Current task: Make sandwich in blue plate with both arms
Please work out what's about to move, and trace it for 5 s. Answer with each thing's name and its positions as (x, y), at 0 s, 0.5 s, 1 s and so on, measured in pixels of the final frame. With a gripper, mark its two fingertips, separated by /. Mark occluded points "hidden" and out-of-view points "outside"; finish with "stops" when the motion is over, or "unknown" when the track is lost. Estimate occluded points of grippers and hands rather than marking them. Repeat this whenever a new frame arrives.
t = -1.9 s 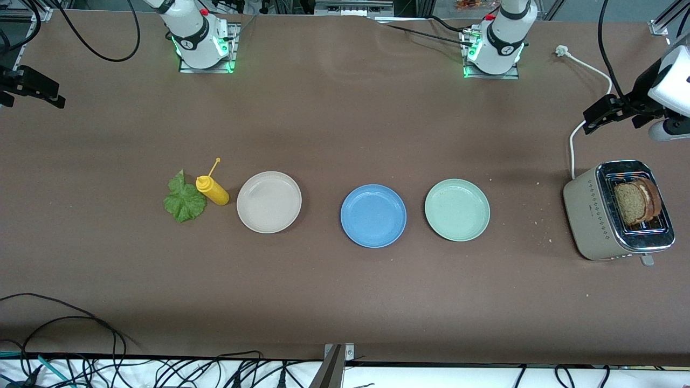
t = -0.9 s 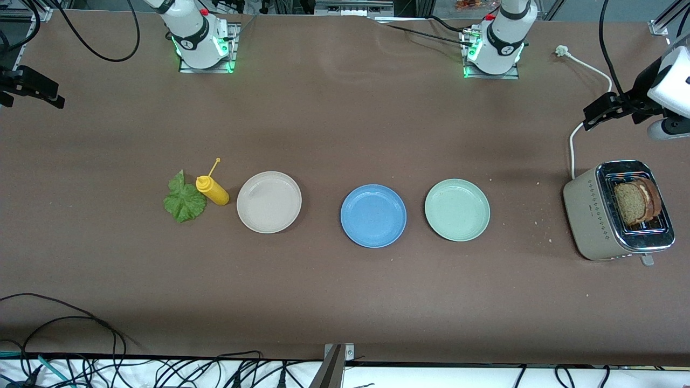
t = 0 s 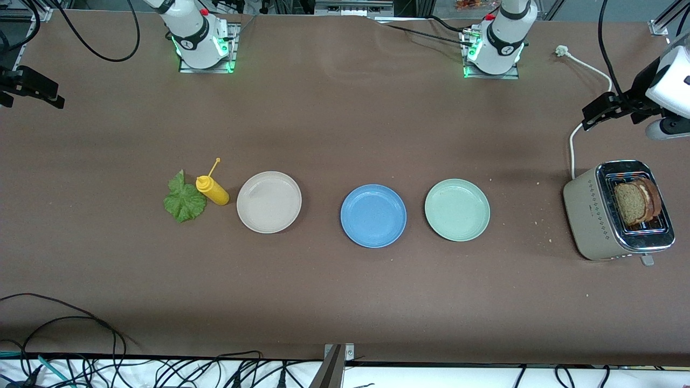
robot's left gripper: (585, 126)/(631, 120) (586, 126)/(631, 120) (586, 126)/(631, 120) (586, 126)/(631, 120) (586, 126)/(632, 120) (587, 126)/(632, 120) (587, 126)/(632, 120) (595, 136)/(638, 128) (598, 171)/(639, 162) (611, 194)/(649, 187) (610, 200)/(647, 194)

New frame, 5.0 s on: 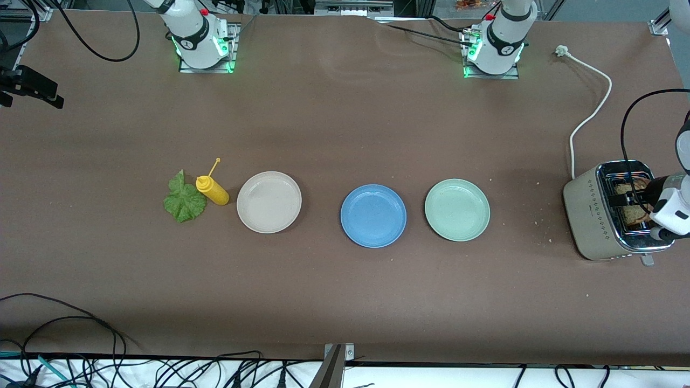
slice of brown bread: (629, 204) (629, 204) (629, 204) (633, 204) (643, 199) (644, 192) (621, 192) (553, 197) (461, 200) (399, 214) (369, 215)
robot's left gripper: (611, 200)/(647, 194) (617, 198)/(653, 193) (616, 198)/(641, 195) (635, 201)/(643, 200) (652, 192)/(657, 191) (661, 174)/(666, 174) (635, 178)/(639, 178) (560, 183)/(564, 183) (472, 189)/(475, 189) (401, 205)/(404, 205) (374, 206)/(377, 206)

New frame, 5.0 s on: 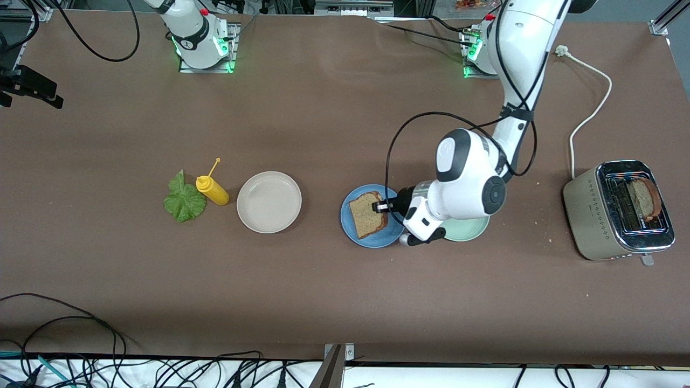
robot's left gripper: (373, 206)/(376, 206) (368, 205)/(370, 204) (369, 206)/(373, 206) (376, 216)/(396, 212) (404, 231)/(429, 224) (483, 237)/(508, 228) (541, 179)/(576, 172) (601, 136)/(640, 125) (592, 131)/(638, 121) (607, 129)/(655, 124) (592, 118)/(636, 113)
robot's right gripper: (11, 102)/(59, 104) (11, 102)/(59, 104) (11, 102)/(59, 104) (11, 102)/(59, 104) (11, 102)/(59, 104) (12, 103)/(60, 104) (20, 106)/(68, 106) (69, 142)/(110, 140) (111, 178)/(145, 172) (144, 188)/(173, 182) (162, 190)/(187, 184)

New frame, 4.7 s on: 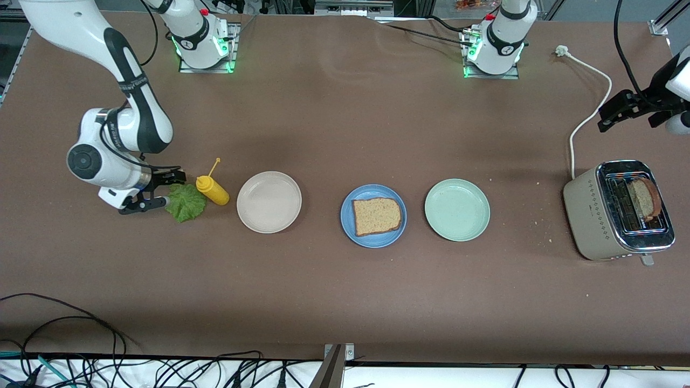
green lettuce leaf: (184, 199) (179, 205) (173, 210) (167, 215) (160, 209) (228, 200) (326, 201) (375, 208) (382, 213) stops
robot's left gripper: (602, 128)/(649, 124) (591, 117)/(635, 112) (587, 117)/(631, 112) (592, 118)/(635, 112) stops
robot's right gripper: (151, 188)/(179, 182) (167, 191)/(187, 187) (175, 193)/(179, 192) (162, 200)/(166, 199) (142, 190)/(147, 189) (212, 178)/(217, 176) (336, 179)/(341, 176) (363, 203)/(367, 200) (366, 208)/(377, 198) (352, 215)/(375, 195) (289, 206)/(318, 188)

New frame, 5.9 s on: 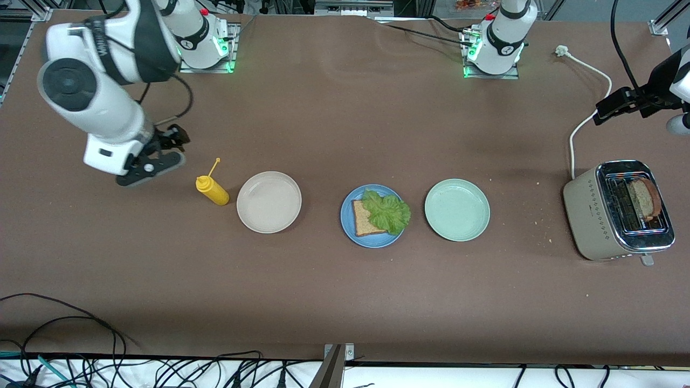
yellow mustard bottle: (212, 190) (212, 190) (212, 190) (212, 190) (212, 190) (212, 190) (213, 189) (213, 194) (211, 209) (262, 205) (290, 194)
robot's right gripper: (143, 165)/(179, 150) (145, 178)/(169, 156) (162, 197)/(176, 171) (189, 200)/(194, 170) (202, 201)/(203, 172) (207, 201)/(207, 172) (214, 196)/(214, 177) (213, 198)/(212, 187) (211, 215)/(212, 203) (252, 216)/(255, 203) (293, 201)/(295, 189)

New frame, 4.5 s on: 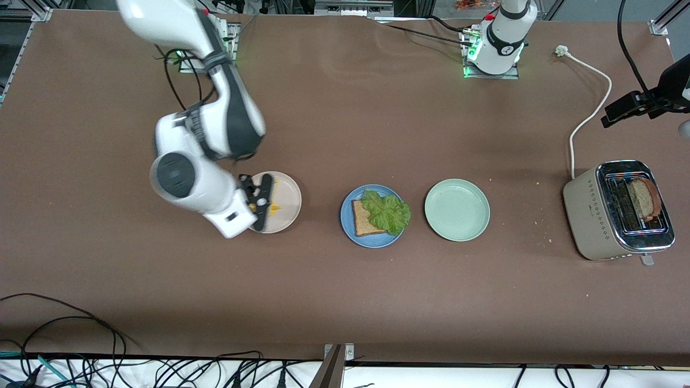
yellow mustard bottle: (260, 206) (288, 195) (305, 191) (305, 192) (300, 190) (281, 196) (260, 202) (232, 205) (205, 208) (210, 203) (209, 201)
robot's left gripper: (605, 123)/(647, 115) (604, 123)/(647, 115) (604, 123)/(647, 115) (603, 124)/(646, 116) (600, 127)/(642, 119) (598, 130)/(639, 122) (594, 138)/(634, 129) (605, 156)/(643, 146) (630, 177)/(670, 168) (646, 198)/(685, 193) (638, 200)/(676, 196)
robot's right gripper: (249, 217)/(252, 204) (291, 202)/(292, 190) (310, 197)/(310, 187) (311, 198)/(310, 188) (306, 194)/(304, 186) (298, 195)/(298, 188) (265, 210)/(267, 202) (234, 218)/(233, 209) (206, 214)/(204, 205) (210, 209)/(208, 202) (212, 208)/(208, 197)

